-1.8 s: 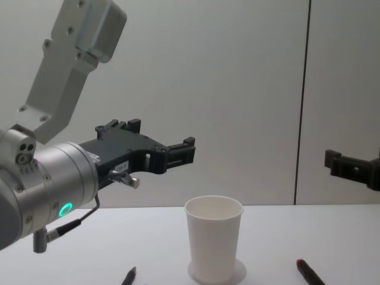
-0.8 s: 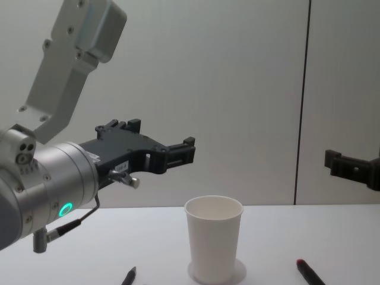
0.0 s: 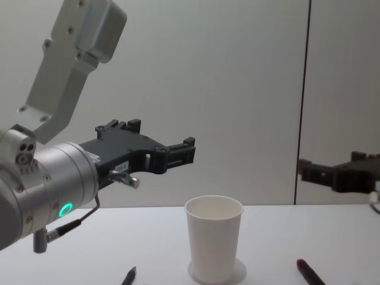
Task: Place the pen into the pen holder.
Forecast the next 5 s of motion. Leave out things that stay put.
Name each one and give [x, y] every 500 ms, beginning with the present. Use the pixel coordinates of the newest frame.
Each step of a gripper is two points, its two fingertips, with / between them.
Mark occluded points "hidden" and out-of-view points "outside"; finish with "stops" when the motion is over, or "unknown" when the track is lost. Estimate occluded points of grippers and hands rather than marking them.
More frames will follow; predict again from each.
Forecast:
black marker with red ends: [312, 276] [312, 276] [312, 276] [312, 276] [312, 276] [312, 276] [310, 277] [313, 273] [310, 245] [300, 203] [274, 164]
right gripper: [302, 166]/[355, 157] [281, 194]/[333, 185] [283, 222]/[333, 215] [284, 249]/[334, 243] [286, 267]/[335, 261] [292, 278]/[330, 273] [301, 282]/[320, 279] [304, 271]/[315, 268] [297, 237]/[309, 233] [287, 192]/[299, 187] [263, 152]/[275, 147]

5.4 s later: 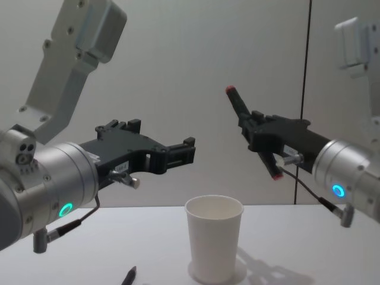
black marker with red ends: [254, 133] [234, 139] [216, 150] [201, 187] [204, 227] stops
right gripper: [243, 121]/[255, 115] [224, 128]/[236, 122] [205, 139]/[217, 134] [191, 152]/[207, 145] [178, 156]/[213, 144] [179, 145]/[219, 136] [189, 124]/[231, 119] [220, 124]/[264, 121] [256, 129]/[303, 128] [291, 135]/[341, 135] [308, 142]/[359, 143]

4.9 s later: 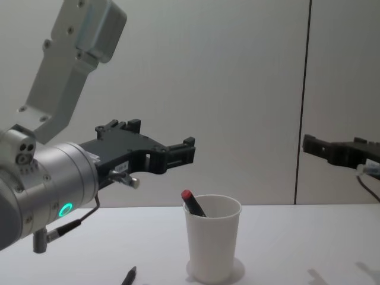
left gripper: [135, 123]/[191, 142] [131, 126]/[186, 143] [115, 148]/[170, 157] [107, 190]/[162, 197] [102, 230]/[157, 238] [94, 260]/[148, 268] [87, 275]/[141, 284] outside outside outside outside
right gripper: [307, 141]/[357, 142] [313, 144]/[365, 145] [316, 145]/[366, 145] stops

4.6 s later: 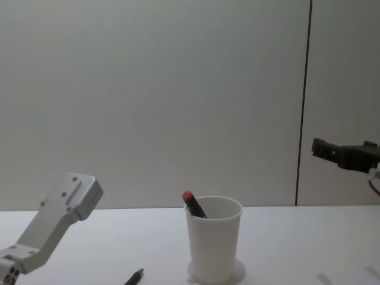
black ballpoint pen: [133, 280] [124, 270] [114, 242] [111, 183] [129, 124] [162, 80] [189, 66] [209, 65] [214, 65] stops
left gripper: outside outside [96, 251]/[109, 253] [92, 193]/[106, 196] [107, 137]/[121, 140] [137, 96]/[152, 102] [161, 84]/[176, 91] [178, 84]/[193, 92] [183, 84]/[197, 93] stops
right gripper: [316, 145]/[367, 146] [316, 145]/[367, 146] [316, 145]/[367, 146] [316, 145]/[367, 146] [316, 145]/[367, 146] [316, 145]/[367, 146] [315, 145]/[365, 145] [312, 143]/[362, 144] [296, 122]/[343, 126] [276, 96]/[319, 103] [255, 64]/[301, 81]

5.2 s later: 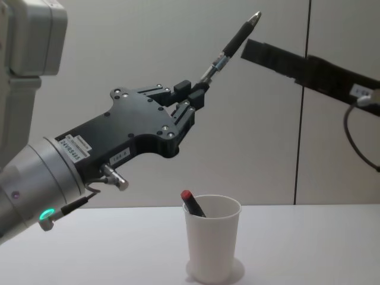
black ballpoint pen: [216, 65] [216, 65] [216, 65] [216, 65] [216, 62] [216, 57] [217, 53] [232, 55] [251, 78] [252, 105] [242, 122]
left gripper: [185, 85]/[199, 94] [185, 85]/[199, 94] [185, 85]/[199, 94] [185, 85]/[199, 94] [185, 84]/[199, 93] [182, 81]/[207, 99] [172, 75]/[219, 107] [169, 74]/[221, 109] stops
right gripper: [246, 49]/[295, 72] [235, 38]/[265, 62] [226, 38]/[251, 63] [224, 39]/[237, 56] [226, 35]/[230, 45] [227, 26]/[232, 36] [230, 21]/[234, 31] [240, 26]/[245, 36] [254, 53]/[262, 56] [252, 84]/[264, 84] [242, 102]/[255, 101]

